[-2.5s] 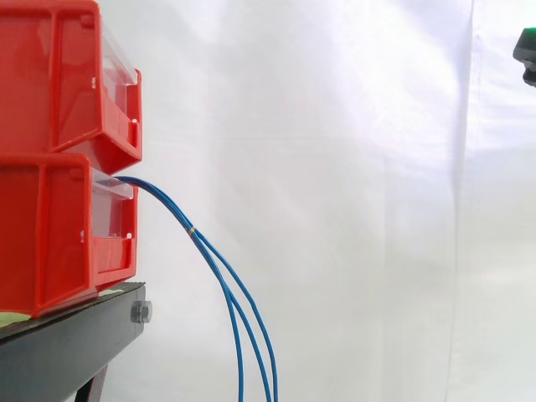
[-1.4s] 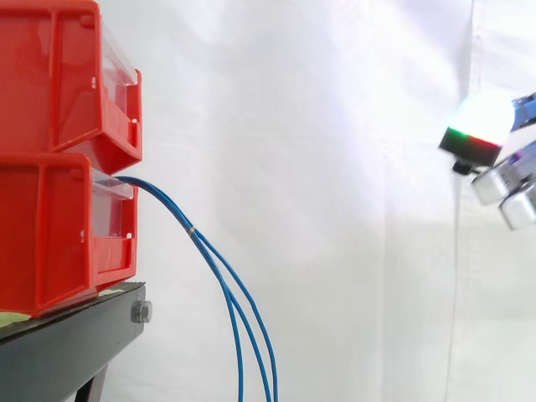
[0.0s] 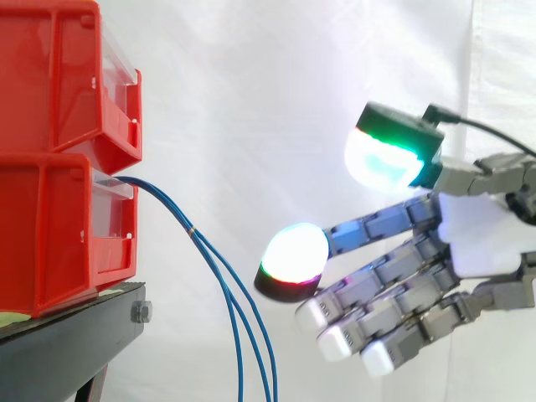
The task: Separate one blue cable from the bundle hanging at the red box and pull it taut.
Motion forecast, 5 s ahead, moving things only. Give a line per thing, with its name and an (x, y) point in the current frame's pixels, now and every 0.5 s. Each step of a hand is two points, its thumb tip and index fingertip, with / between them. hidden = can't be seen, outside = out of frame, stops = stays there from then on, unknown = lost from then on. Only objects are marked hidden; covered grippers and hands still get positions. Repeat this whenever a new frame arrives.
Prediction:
blue cable: (224, 261) (225, 261) (227, 260) (241, 256) (255, 251) (238, 257) (228, 261) (225, 261) (226, 261) (229, 263) (253, 251)
blue cable: (215, 268) (216, 267) (220, 264) (235, 257) (250, 252) (231, 260) (220, 266) (218, 267) (218, 267) (224, 265) (247, 250)
blue cable: (212, 262) (212, 262) (214, 261) (231, 255) (247, 251) (229, 259) (215, 262) (210, 261) (209, 260) (210, 262) (232, 249)
small tan cable tie: (191, 230) (189, 226) (187, 219) (197, 214) (208, 210) (197, 218) (192, 225) (189, 225) (187, 223) (185, 220) (196, 207)
five-fingered robot hand: (352, 152)/(273, 260) (300, 175)/(217, 279) (270, 172)/(181, 271) (253, 190)/(180, 259) (255, 184)/(194, 250) (253, 188)/(180, 269) (248, 199)/(171, 278) (240, 200)/(159, 277) (226, 199)/(147, 268) (216, 191)/(149, 263) (225, 186)/(170, 250)

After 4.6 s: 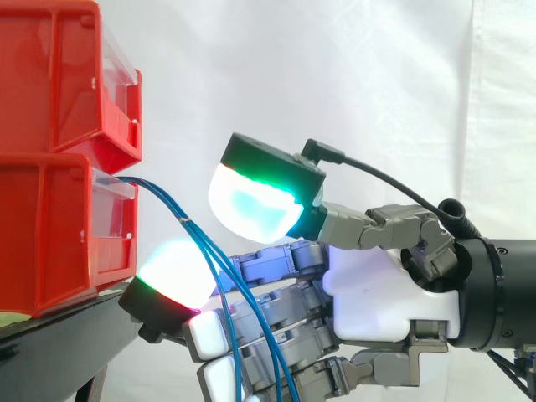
blue cable: (230, 264) (262, 246) (296, 226) (312, 211) (327, 202) (331, 197) (330, 197) (331, 201) (318, 213) (318, 208) (317, 203)
blue cable: (225, 265) (256, 244) (284, 221) (294, 208) (307, 198) (313, 192) (315, 191) (314, 193) (307, 209) (309, 204) (310, 199)
blue cable: (210, 262) (241, 244) (275, 220) (290, 206) (301, 196) (305, 190) (303, 190) (307, 190) (301, 209) (304, 203) (307, 197)
small tan cable tie: (184, 219) (202, 203) (221, 180) (227, 164) (236, 161) (247, 158) (250, 158) (250, 160) (261, 179) (263, 175) (265, 172)
five-fingered robot hand: (214, 189)/(150, 263) (232, 179)/(178, 244) (250, 156)/(202, 216) (256, 142)/(208, 195) (263, 124)/(222, 187) (264, 130)/(232, 182) (267, 136)/(233, 181) (250, 131)/(234, 183) (270, 156)/(240, 204) (265, 149)/(241, 197) (260, 142)/(241, 190)

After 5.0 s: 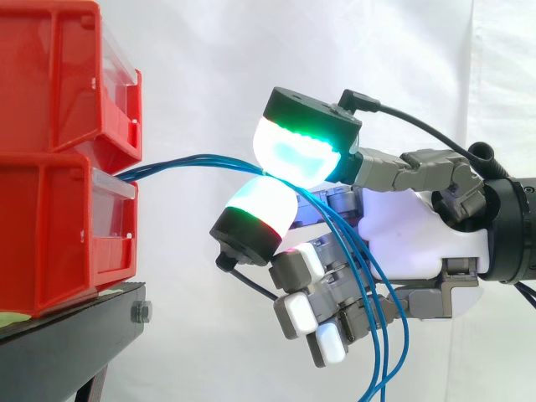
blue cable: (317, 203) (322, 200) (325, 200) (325, 199) (324, 198) (315, 204) (305, 211) (299, 218) (303, 221) stops
blue cable: (310, 199) (313, 196) (313, 197) (314, 194) (316, 193) (309, 199) (299, 206) (292, 213) (294, 213) stops
blue cable: (307, 197) (307, 194) (309, 196) (305, 195) (299, 201) (286, 209) (271, 217) (258, 224) (258, 228) (248, 231) (228, 241)
small tan cable tie: (265, 172) (270, 171) (273, 174) (276, 176) (276, 183) (270, 194) (259, 204) (250, 214) (248, 215) (242, 222) (232, 245)
five-fingered robot hand: (260, 142)/(241, 190) (270, 137)/(244, 188) (265, 139)/(247, 188) (267, 140)/(248, 187) (291, 147)/(248, 186) (268, 138)/(245, 194) (254, 146)/(238, 202) (248, 160)/(233, 210) (249, 155)/(231, 211) (245, 147)/(230, 208) (247, 166)/(229, 210)

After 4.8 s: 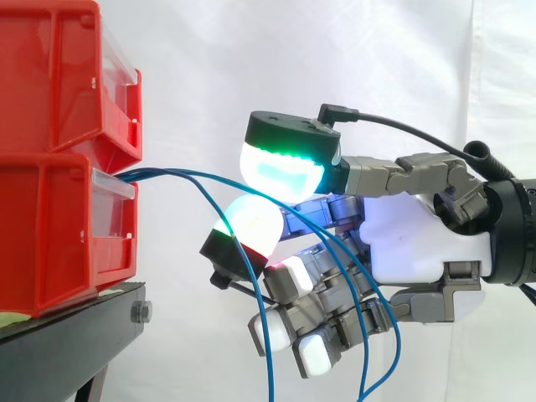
blue cable: (308, 221) (303, 224) (297, 227) (297, 226) (310, 206) (310, 214) (311, 214) (314, 210) (318, 208) (314, 207) (312, 207)
blue cable: (297, 215) (297, 214) (296, 213) (301, 211) (217, 244) (225, 244) (226, 245) (223, 246) (222, 246) stops
blue cable: (234, 238) (220, 245) (207, 253) stops
small tan cable tie: (234, 236) (230, 259) (226, 282) (227, 289) (232, 292) stops
five-fingered robot hand: (245, 165)/(229, 209) (249, 167)/(231, 210) (253, 168)/(233, 210) (259, 168)/(236, 208) (265, 120)/(244, 201) (245, 164)/(239, 209) (246, 165)/(238, 209) (247, 159)/(239, 203) stops

